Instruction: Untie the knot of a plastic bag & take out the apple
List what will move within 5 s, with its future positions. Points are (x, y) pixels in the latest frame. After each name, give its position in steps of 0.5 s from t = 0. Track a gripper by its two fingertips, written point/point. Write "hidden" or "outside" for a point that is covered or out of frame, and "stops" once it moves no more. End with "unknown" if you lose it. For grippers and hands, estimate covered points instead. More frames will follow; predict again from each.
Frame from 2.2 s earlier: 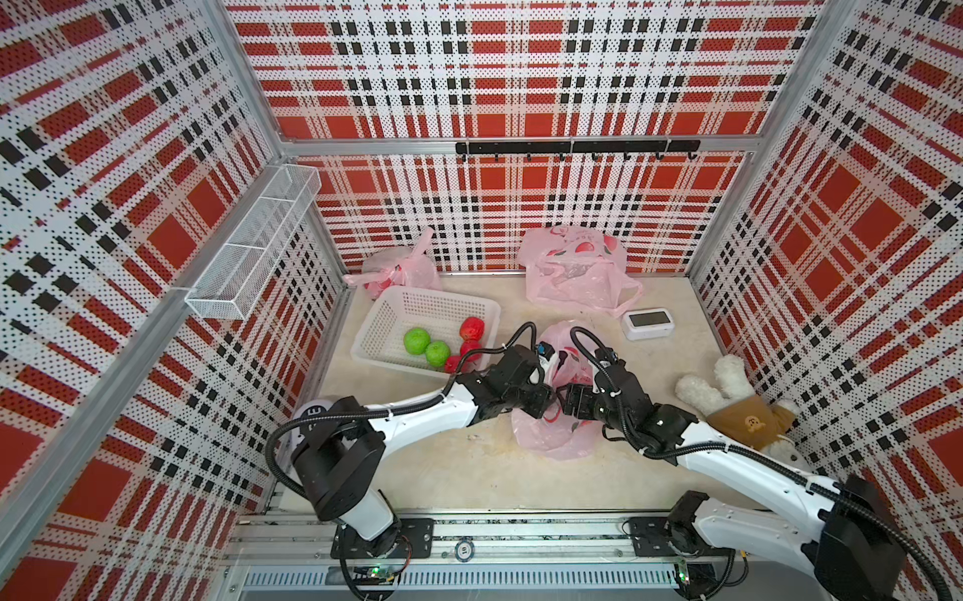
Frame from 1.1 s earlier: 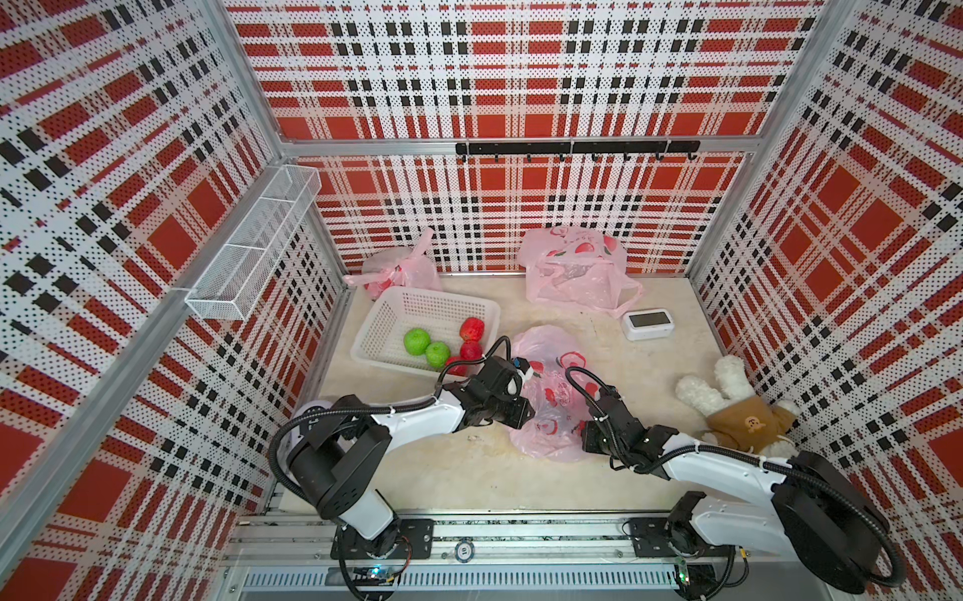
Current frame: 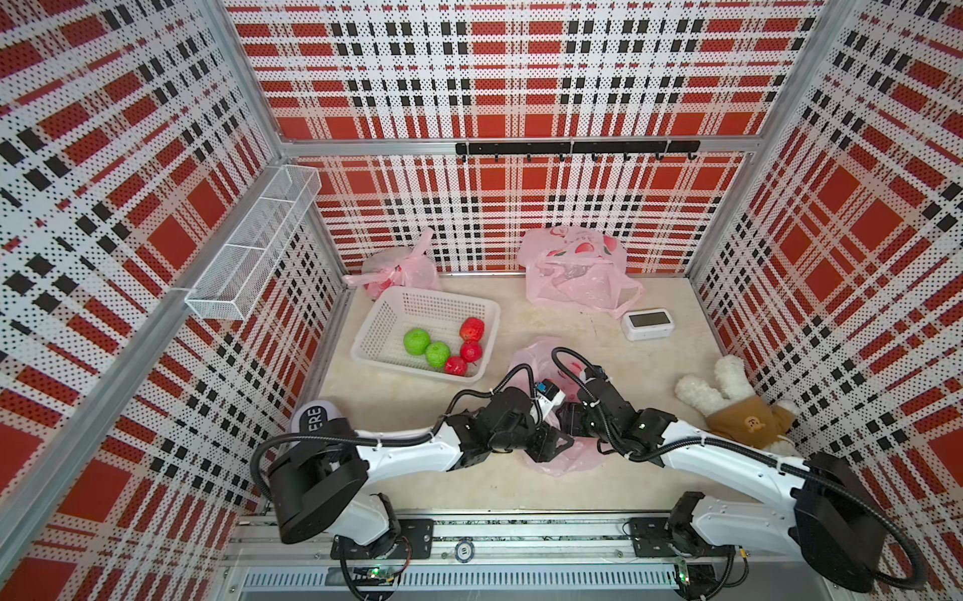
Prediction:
pink plastic bag: (555, 404) (560, 394) (565, 400) (570, 406) (576, 411) (576, 413) (574, 407) (572, 401) stops
robot's left gripper: (560, 432)/(572, 442) (538, 412)/(548, 418) (553, 430)/(562, 438) (562, 444)/(563, 445) (565, 466)/(566, 467) (551, 475)/(552, 477) (546, 443)/(556, 456) (549, 427)/(558, 436) (550, 425)/(560, 436) (539, 396)/(541, 396) (520, 380)/(530, 382)
robot's right gripper: (557, 412)/(581, 414) (571, 403)/(586, 404) (581, 397)/(606, 398) (557, 412)/(580, 413) (589, 399)/(589, 399) (597, 421)/(598, 421) (577, 409)/(600, 409) (574, 420)/(600, 420) (561, 417)/(575, 417) (568, 438)/(568, 438) (580, 454)/(580, 454)

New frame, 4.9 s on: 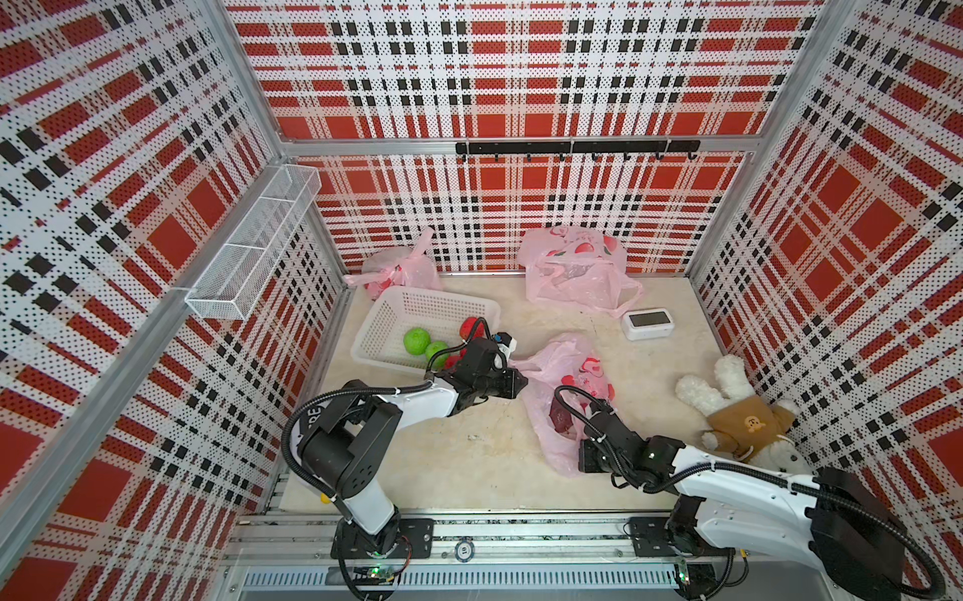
pink plastic bag: (567, 401) (569, 403) (571, 403) (572, 404) (572, 404) (570, 401) (564, 396) (555, 391) (557, 384) (554, 380) (554, 391)
dark red apple: (561, 416) (555, 418) (553, 417) (555, 419) hidden (548, 410) (539, 408) (538, 398) (541, 383) (535, 376) (546, 407)
robot's left gripper: (524, 381)/(528, 382) (505, 377)/(520, 383) (538, 423)/(546, 433) (547, 408)/(565, 422) (544, 405)/(566, 421) (538, 403)/(557, 415) (525, 400)/(542, 412) (526, 402)/(540, 411) (536, 385)/(551, 388) (523, 377)/(542, 382) (528, 402)/(550, 416)
robot's right gripper: (579, 453)/(580, 453) (577, 454)/(578, 454) (573, 452)/(574, 452) (574, 453)/(574, 453) (574, 453)/(574, 453) (573, 451)/(573, 451) (584, 442)/(584, 442) (580, 430)/(581, 430) stops

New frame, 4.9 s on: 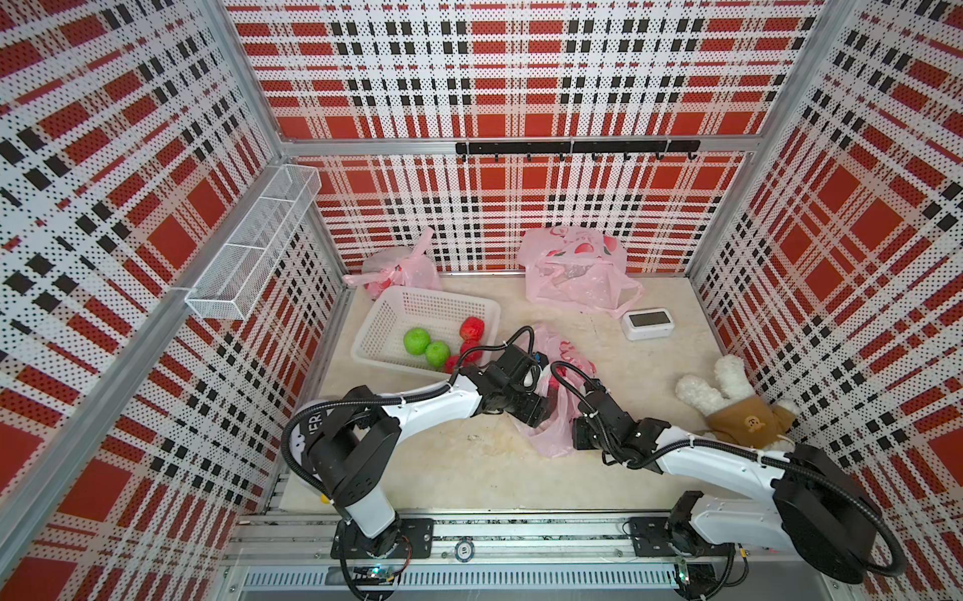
dark red apple: (546, 406) (546, 412) (546, 410) hidden hidden hidden hidden (469, 324) (449, 332) stops
robot's left gripper: (529, 403)/(549, 415) (507, 394)/(536, 409) (510, 406)/(528, 422) (548, 404)/(565, 419) (540, 398)/(563, 417) (542, 405)/(562, 422) (521, 368)/(541, 385) (447, 319)/(468, 317) (442, 311)/(472, 315) (513, 361)/(536, 383) (542, 397)/(554, 409)
robot's right gripper: (574, 428)/(577, 428) (574, 433)/(575, 433) (574, 433)/(575, 433) (574, 435)/(574, 435) (577, 437)/(578, 437) (578, 437)/(578, 437) (581, 438)/(581, 438) (564, 420)/(588, 418) (570, 403)/(599, 401) (568, 372)/(578, 373) (551, 359)/(555, 359)

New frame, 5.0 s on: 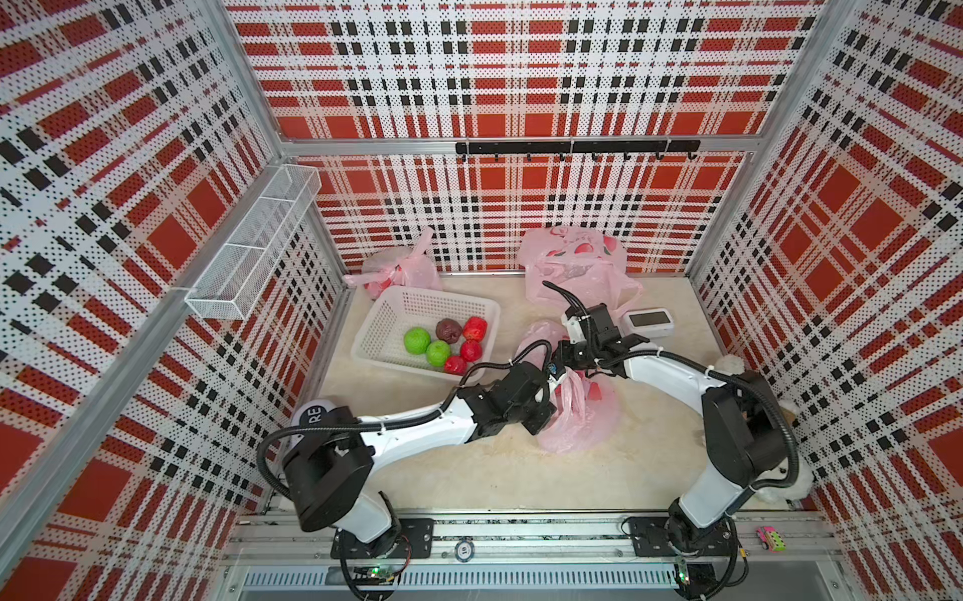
pink plastic bag: (569, 394) (564, 394) (557, 398) (554, 399) (558, 401) (558, 401) (553, 400) stops
robot's left gripper: (542, 397)/(554, 410) (526, 375)/(546, 386) (527, 387)/(546, 403) (535, 433)/(551, 451) (529, 391)/(541, 402) (545, 399)/(554, 407) (543, 393)/(555, 406) (539, 383)/(554, 405) (528, 378)/(541, 390) (540, 377)/(550, 386) (545, 391)/(562, 412)
robot's right gripper: (551, 357)/(556, 358) (541, 371)/(546, 371) (542, 386)/(547, 385) (540, 370)/(544, 370) (537, 372)/(542, 372) (535, 378)/(547, 379) (542, 371)/(557, 371) (556, 395)/(572, 394) (555, 387)/(572, 385) (547, 406)/(548, 406) (566, 427)/(567, 427)

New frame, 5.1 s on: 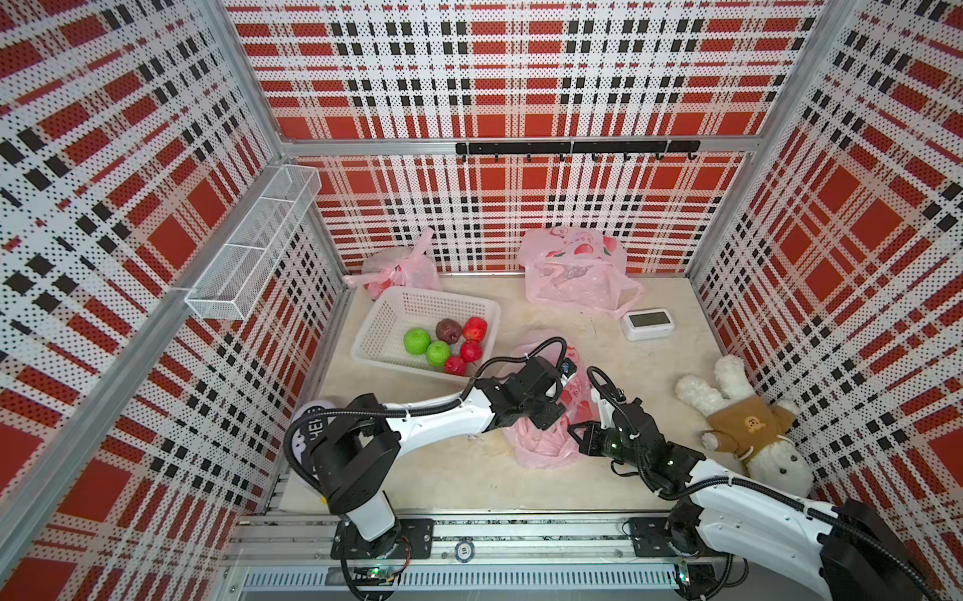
pinkish red apple: hidden hidden hidden (527, 362) (484, 314) hidden hidden (456, 340) stops
robot's left gripper: (543, 388)/(561, 410) (523, 384)/(542, 409) (530, 389)/(545, 408) (538, 362)/(554, 382) (448, 306)/(470, 306) (427, 293)/(456, 293) (446, 322)/(473, 327) (527, 389)/(542, 403) (545, 415)/(558, 426) (530, 410)/(544, 419) (527, 414)/(542, 423)
robot's right gripper: (567, 429)/(568, 429) (572, 437)/(573, 438) (571, 433)/(573, 433) (574, 422)/(585, 422) (561, 386)/(588, 380) (538, 403)/(564, 395) (555, 386)/(556, 386) (566, 368)/(567, 367) (569, 383)/(598, 374) (556, 338)/(586, 339) (542, 338)/(546, 338)

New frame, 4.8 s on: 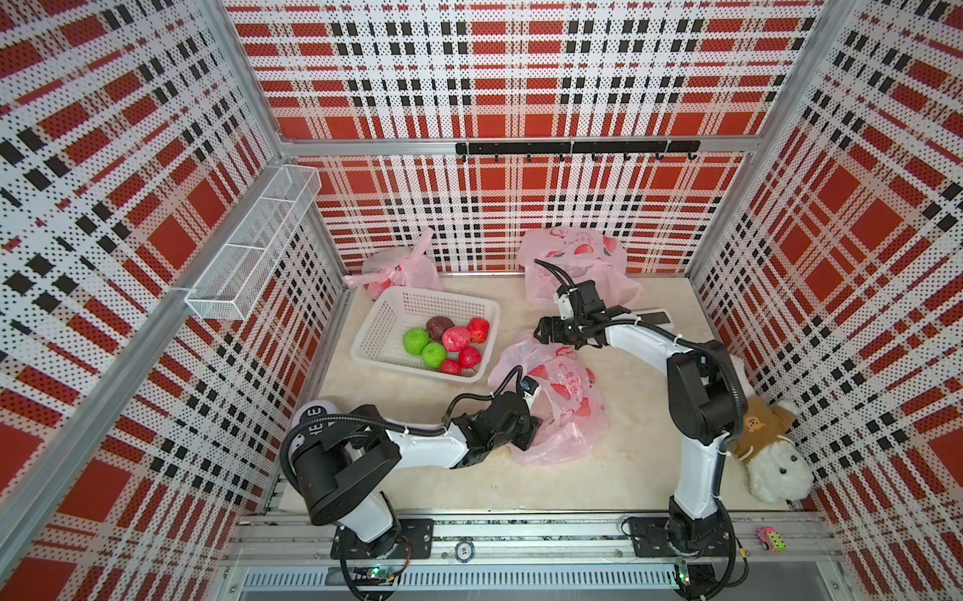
robot's left gripper: (527, 413)/(541, 422) (525, 415)/(540, 424) (522, 423)/(537, 433) (523, 427)/(538, 437) (520, 427)/(535, 438) (521, 431)/(536, 441) (525, 440)/(540, 453) (519, 412)/(539, 424) (519, 404)/(546, 416) (519, 403)/(539, 409) (521, 390)/(540, 397)
robot's right gripper: (535, 335)/(559, 336) (540, 329)/(540, 329) (539, 311)/(552, 308) (516, 333)/(541, 330) (512, 348)/(532, 340) (537, 337)/(537, 337) (547, 322)/(548, 322) (536, 345)/(563, 338) (546, 402)/(574, 398) (562, 431)/(589, 429) (563, 430)/(587, 429)

